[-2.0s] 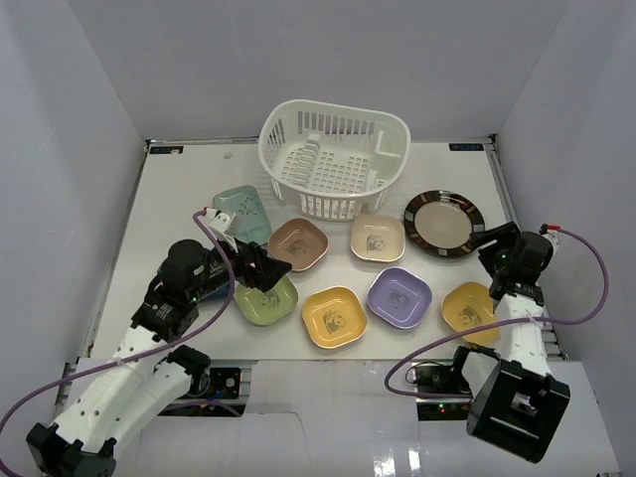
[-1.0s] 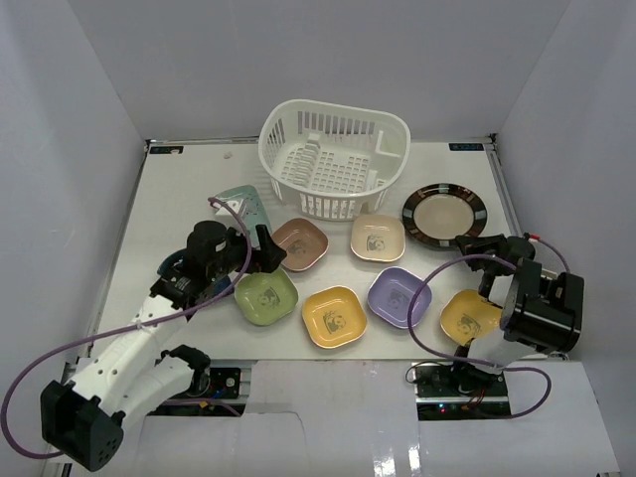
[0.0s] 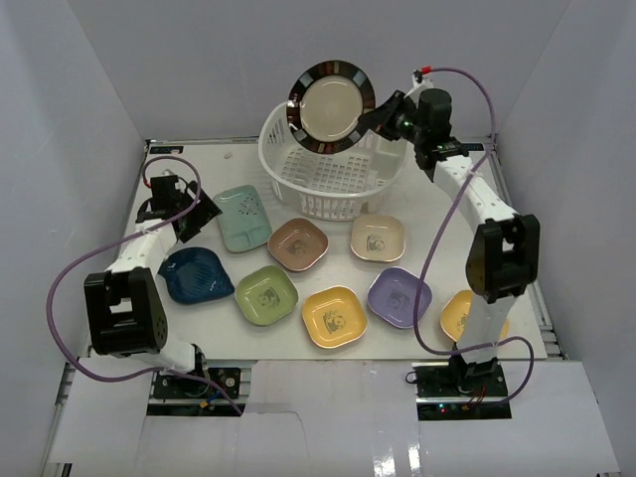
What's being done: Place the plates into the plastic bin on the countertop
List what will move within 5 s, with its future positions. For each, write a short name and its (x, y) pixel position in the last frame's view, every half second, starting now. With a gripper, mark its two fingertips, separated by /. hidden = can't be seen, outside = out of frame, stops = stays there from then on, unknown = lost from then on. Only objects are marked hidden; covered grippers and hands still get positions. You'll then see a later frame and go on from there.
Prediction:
round dark-rimmed plate: (331, 107) (326, 157) (328, 160) (332, 168) stops
pale teal rectangular plate: (241, 218) (241, 218) (241, 217) (238, 209) (227, 189) (253, 181) (284, 185) (324, 147) (328, 162) (331, 169) (334, 170)
robot's left gripper: (200, 229)/(221, 211) (206, 228)/(223, 212) (218, 225)/(225, 218) (218, 219)/(218, 219) (202, 190)/(202, 190) (238, 186)/(238, 186) (252, 197)/(264, 189) (236, 228)/(256, 219) (191, 267)/(216, 245) (196, 314)/(215, 287) (198, 317)/(209, 289)
robot's right gripper: (362, 118)/(362, 118) (350, 160)/(351, 160) (341, 150)/(361, 161) (338, 139)/(361, 145) (328, 156)/(352, 158) (274, 176)/(295, 165) (294, 168)/(294, 168) (353, 130)/(353, 131) (344, 150)/(345, 150) (333, 151)/(351, 159) (320, 147)/(342, 150)

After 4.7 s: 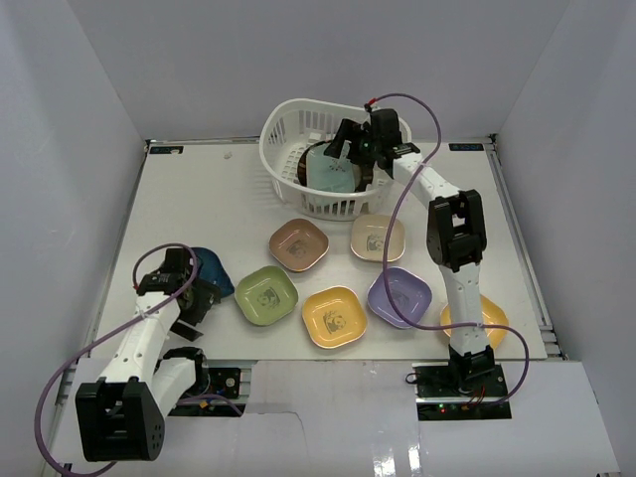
dark blue leaf-shaped plate: (196, 275) (201, 267) (203, 247) (225, 226) (259, 225) (303, 171) (327, 153) (330, 166) stops
green square plate: (266, 295) (266, 295) (266, 295) (266, 295) (266, 295) (266, 295) (263, 295) (259, 294) (258, 294) (264, 285) (261, 234)
robot's left gripper: (200, 332)/(216, 302) (199, 311)/(208, 286) (196, 279)/(196, 279) (205, 236)/(205, 236) (238, 239)/(240, 237) (230, 259)/(251, 246) (237, 291)/(255, 280) (233, 275)/(253, 264) (220, 289)/(241, 275) (235, 294)/(237, 293) (229, 257)/(229, 257)
robot's right gripper: (325, 152)/(347, 159) (316, 141)/(339, 141) (317, 165)/(338, 165) (263, 210)/(283, 201) (279, 200)/(280, 200) (324, 151)/(324, 151) (351, 147)/(352, 147) (342, 149)/(359, 155) (350, 142)/(375, 145) (367, 263)/(385, 260) (368, 290)/(389, 286)

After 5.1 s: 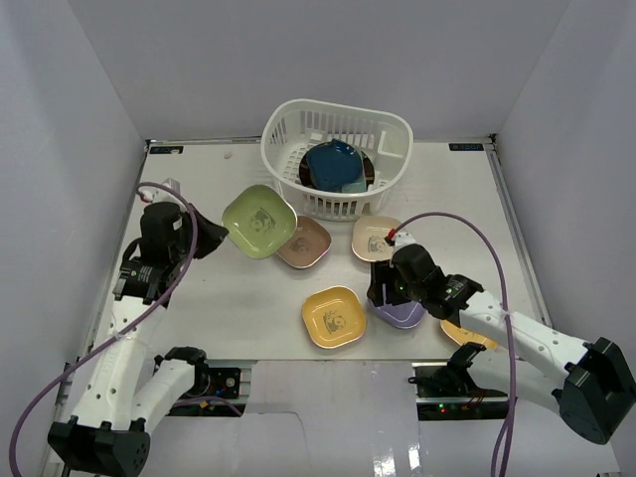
green square plate: (259, 221) (300, 157) (334, 145) (337, 152) (338, 157) hidden hidden hidden hidden hidden hidden
purple square plate: (399, 297) (399, 297) (409, 305) (389, 244) (364, 171) (348, 158) (338, 158) stops
yellow square plate: (334, 317) (334, 317) (334, 317) (334, 317) (334, 317) (334, 317) (334, 317) (332, 319) (329, 320) (348, 257) (354, 141)
yellow square plate: (473, 319) (473, 319) (473, 319) (476, 321) (479, 322) (479, 322) (479, 322) (478, 323) (473, 322) (470, 307) (457, 268)
robot's left gripper: (227, 230)/(227, 230) (262, 159)/(262, 159) (304, 145)/(304, 145) (302, 147)/(320, 140) (266, 208)/(286, 206) (278, 293)/(297, 290) (292, 315)/(311, 315) (300, 320)/(309, 320) (303, 315)/(303, 315) (322, 244)/(322, 244) (324, 133)/(324, 133)
robot's right gripper: (369, 293)/(390, 289) (376, 321)/(396, 316) (384, 318)/(388, 317) (382, 287)/(382, 287) (345, 182)/(345, 182) (317, 151)/(317, 151) (349, 169)/(365, 164) (426, 283)/(454, 295) (433, 302)/(453, 314) (442, 293)/(442, 293) (431, 262)/(431, 262)

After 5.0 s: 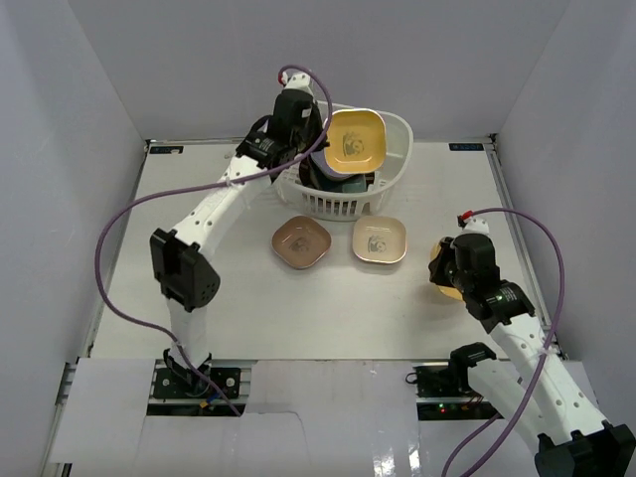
yellow square plate: (355, 141) (347, 151) (344, 154) (344, 154) hidden hidden hidden hidden hidden hidden hidden
yellow square plate: (458, 270) (424, 214) (375, 157) (350, 149) stops
brown square plate: (301, 242) (301, 242) (301, 242) (301, 242) (301, 242) (300, 248) (299, 227) (326, 146) (340, 143) (346, 148) (346, 148)
cream square plate: (380, 240) (380, 240) (380, 240) (380, 240) (380, 240) (380, 240) (376, 241) (373, 251) (369, 238) (361, 180) (348, 131)
robot's left gripper: (325, 137)/(325, 137) (310, 151)/(315, 150) (271, 135)/(294, 130) (250, 266)/(276, 256) (266, 261)/(287, 250) (277, 256)/(278, 256) (268, 231)/(268, 231) (300, 139)/(300, 139) (318, 137)/(321, 136) (298, 136)/(321, 128) (249, 221)/(277, 222)
robot's right gripper: (432, 264)/(432, 264) (407, 225)/(407, 225) (366, 168)/(366, 168) (324, 149)/(325, 149) (346, 174)/(359, 167) (401, 235)/(419, 239) (399, 245)/(400, 245) (399, 253)/(399, 253) (399, 251)/(399, 251) (392, 182)/(392, 182) (375, 128)/(375, 128)

